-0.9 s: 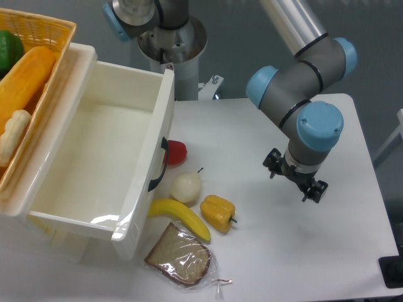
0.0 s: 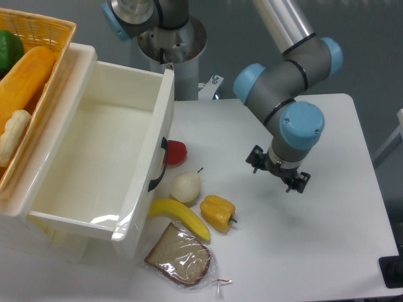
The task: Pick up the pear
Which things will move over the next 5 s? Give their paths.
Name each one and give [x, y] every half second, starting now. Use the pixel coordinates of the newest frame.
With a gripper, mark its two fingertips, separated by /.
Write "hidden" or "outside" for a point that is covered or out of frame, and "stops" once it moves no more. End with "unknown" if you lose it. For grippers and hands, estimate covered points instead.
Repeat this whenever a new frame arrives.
pale pear: [186, 187] [186, 187] [186, 187] [186, 187] [186, 187] [187, 187] [187, 188] [188, 189] [193, 186] [219, 184] [257, 182]
gripper: [287, 188]/[258, 169] [268, 189]/[234, 179] [241, 190]/[211, 176] [227, 182]/[202, 165] [216, 178]/[201, 167] [205, 175]/[193, 165] [204, 174]/[194, 166] [200, 170]/[199, 170] [202, 168]/[202, 168] [223, 163]/[223, 163] [273, 160]/[273, 160]

